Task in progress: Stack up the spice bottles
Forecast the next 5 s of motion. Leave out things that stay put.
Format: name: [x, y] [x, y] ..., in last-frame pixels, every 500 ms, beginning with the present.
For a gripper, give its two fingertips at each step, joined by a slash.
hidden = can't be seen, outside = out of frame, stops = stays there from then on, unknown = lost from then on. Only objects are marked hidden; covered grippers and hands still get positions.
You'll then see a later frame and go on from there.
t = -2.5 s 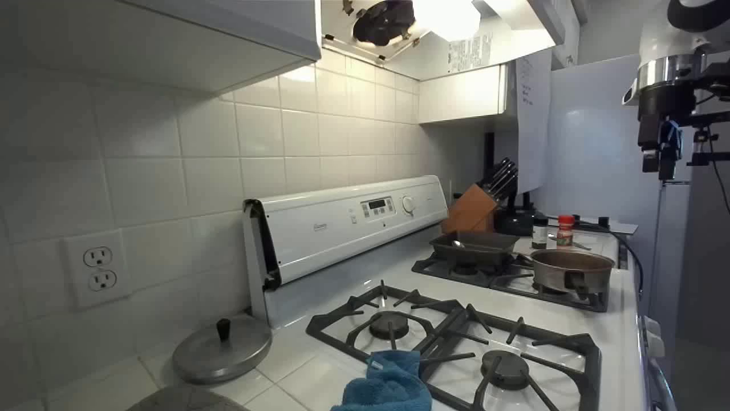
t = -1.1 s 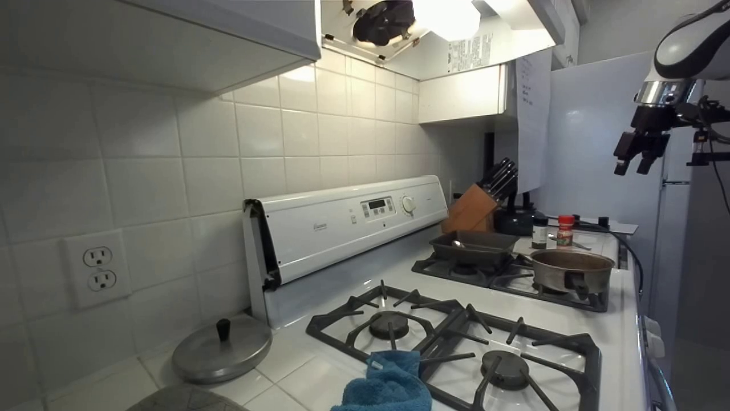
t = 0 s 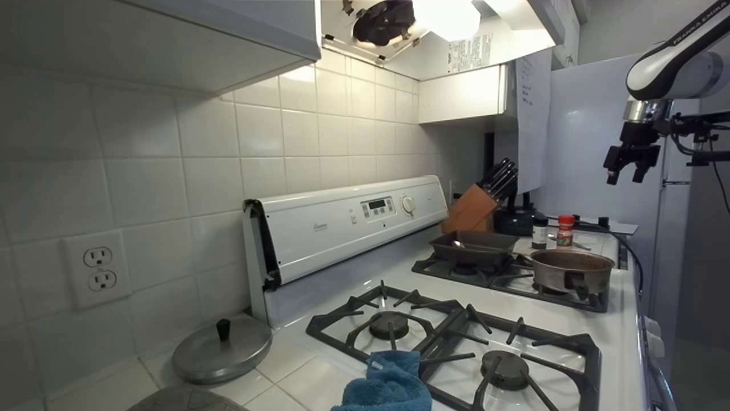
red-capped spice bottle: [565, 231] [565, 231] [565, 231] [565, 231] [565, 231] [565, 231] [565, 231] [566, 231] [566, 220] [564, 199] [556, 191]
gripper: [636, 182]/[611, 184] [623, 188]/[599, 190] [604, 196]/[582, 198] [589, 203]/[569, 203] [582, 211]/[563, 212] [581, 213]/[562, 215] [578, 215]/[561, 217] [571, 218]/[562, 219] [572, 208]/[563, 209] [571, 185]/[562, 186] [563, 177]/[554, 177]

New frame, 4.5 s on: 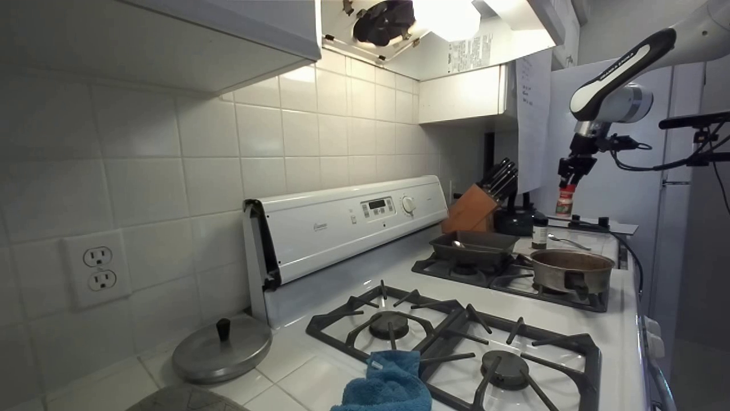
red-capped spice bottle: [565, 200] [557, 191] [547, 191] [545, 198] stops
gripper: [572, 186]/[562, 187] [563, 177]/[554, 178] [554, 178]/[545, 179] [550, 185]/[542, 186] [549, 186]/[542, 187] [548, 186]/[541, 187] [548, 187]/[541, 188] [548, 187]/[541, 188] [551, 185]/[539, 187] [554, 183]/[539, 184] [563, 178]/[546, 178]

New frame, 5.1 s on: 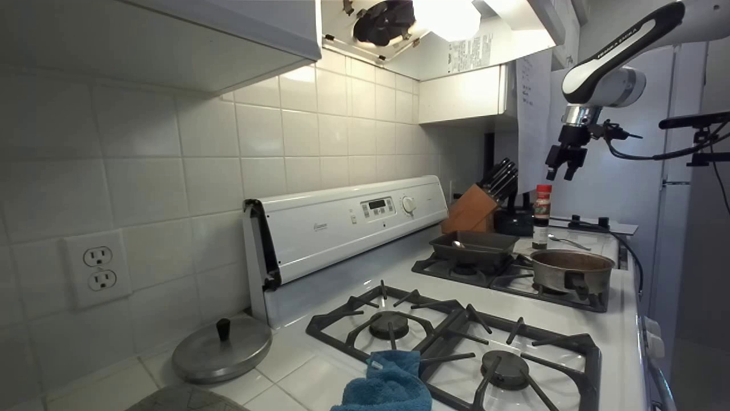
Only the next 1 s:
gripper: [566, 180]/[550, 179] [582, 189]/[562, 189] [601, 189]/[576, 190]

